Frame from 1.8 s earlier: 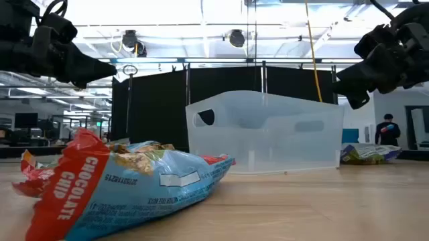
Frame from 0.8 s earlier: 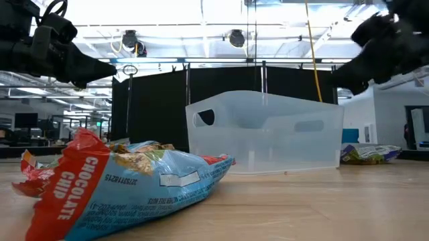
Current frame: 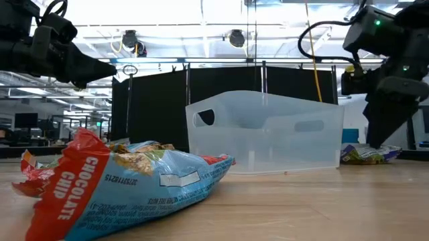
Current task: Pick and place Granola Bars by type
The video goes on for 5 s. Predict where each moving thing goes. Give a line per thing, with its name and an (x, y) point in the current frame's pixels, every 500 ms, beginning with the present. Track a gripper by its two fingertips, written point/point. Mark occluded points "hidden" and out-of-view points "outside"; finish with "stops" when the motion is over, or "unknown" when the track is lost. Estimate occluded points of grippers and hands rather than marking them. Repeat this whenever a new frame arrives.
purple granola bar: (369, 154) (372, 154) (371, 153) (370, 152) (367, 151) (356, 144) (334, 117) (317, 73) (310, 42) (309, 33) (312, 36)
robot's right gripper: (378, 144)/(374, 146) (390, 162)/(387, 163) (379, 157)/(379, 160) (373, 155)/(373, 156) (368, 153)/(368, 153) (357, 149)/(356, 149) (327, 120)/(327, 120) (318, 72)/(318, 72) (310, 43)/(310, 43) (310, 38)/(310, 38) (316, 38)/(316, 39)

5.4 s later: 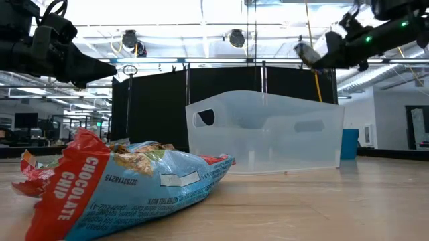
purple granola bar: (311, 58) (305, 93) hidden hidden hidden hidden hidden hidden hidden hidden hidden
robot's right gripper: (318, 66)/(318, 66) (314, 100)/(314, 100) (318, 118)/(319, 118) (319, 121)/(320, 121) (319, 121)/(320, 121) (322, 120)/(324, 120) (321, 122)/(323, 122) (315, 120)/(318, 119) stops

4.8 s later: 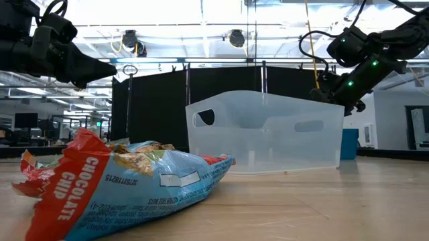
robot's right gripper: (314, 121)/(321, 121) (319, 124)/(328, 123) (318, 124)/(329, 122) (289, 95)/(293, 103) (287, 38)/(280, 55) outside/(334, 2) outside outside outside outside outside

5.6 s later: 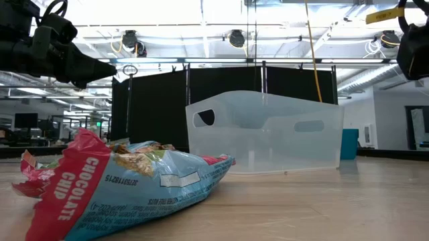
purple granola bar: hidden hidden hidden hidden hidden hidden hidden (401, 159) (379, 157) stops
purple and white granola bar: hidden hidden hidden hidden hidden hidden hidden (419, 164) (398, 160) stops
robot's right gripper: outside outside outside outside outside outside outside outside (400, 75)/(400, 75) (354, 36)/(354, 36) (353, 60)/(353, 60)

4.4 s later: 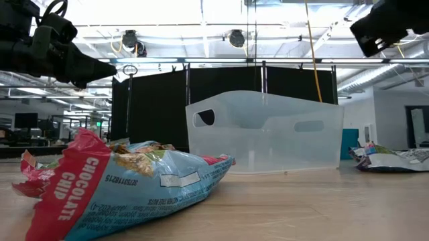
purple granola bar: (375, 158) (375, 158) (375, 158) (375, 158) (375, 158) (373, 159) (371, 160) (370, 156) (369, 143) (365, 125) (351, 93)
purple and white granola bar: (399, 159) (399, 159) (399, 159) (399, 159) (400, 159) (403, 160) (407, 160) (411, 161) stops
translucent plastic bin: (265, 133) (265, 133) (265, 133) (265, 133) (265, 133) (265, 133) (265, 133) (265, 133) (262, 133) (259, 133) (256, 134)
robot's right gripper: (358, 23)/(358, 23) (351, 58)/(351, 58) (406, 105)/(406, 105) (422, 134)/(413, 135) (381, 144)/(372, 145) (381, 144)/(372, 148) (380, 164)/(369, 166) (372, 153)/(367, 155) (367, 150)/(367, 150) (356, 108)/(356, 108) (345, 72)/(344, 73)

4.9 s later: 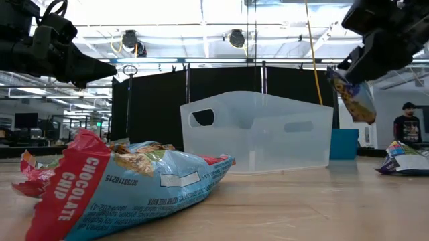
purple granola bar: (353, 95) (345, 83) (334, 66) (329, 37) (401, 9) (397, 17) (394, 17) (345, 26) (337, 33) (329, 39) (328, 64)
robot's right gripper: (346, 77)/(346, 77) (342, 65)/(341, 65) (332, 45)/(332, 45) (331, 17)/(331, 17) outside outside outside outside (326, 34)/(327, 35) (322, 28)/(322, 28) (316, 56)/(316, 56)

